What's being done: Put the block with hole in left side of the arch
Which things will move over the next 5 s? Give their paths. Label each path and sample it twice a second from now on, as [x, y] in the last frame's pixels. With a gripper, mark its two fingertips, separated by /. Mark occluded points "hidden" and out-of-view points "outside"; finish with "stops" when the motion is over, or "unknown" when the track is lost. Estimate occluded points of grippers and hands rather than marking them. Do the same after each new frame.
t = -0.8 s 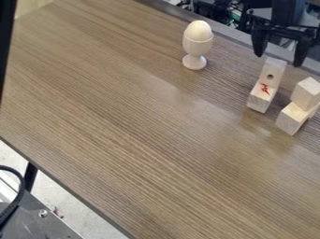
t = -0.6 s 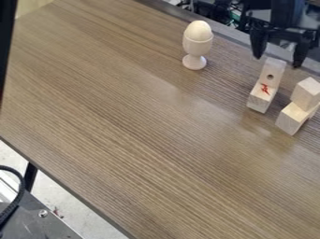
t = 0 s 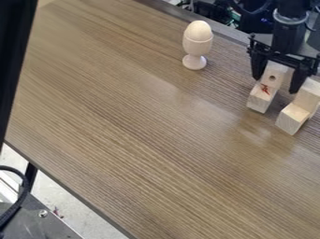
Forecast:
wooden cube with hole: [274, 74] [287, 82] [299, 82] stops
plain wooden cube: [310, 95] [317, 104] hidden hidden hidden hidden hidden hidden hidden hidden hidden
black robot gripper: [257, 79]/[292, 93] [265, 83]/[301, 100] [269, 74]/[304, 93] [268, 76]/[304, 95] stops

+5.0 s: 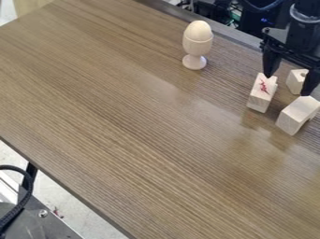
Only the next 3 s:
black robot gripper: [268, 77]/[304, 96] [266, 74]/[302, 92] [255, 60]/[291, 72] [244, 45]/[280, 51] [249, 55]/[286, 60] [257, 70]/[296, 77] [260, 81]/[296, 90]

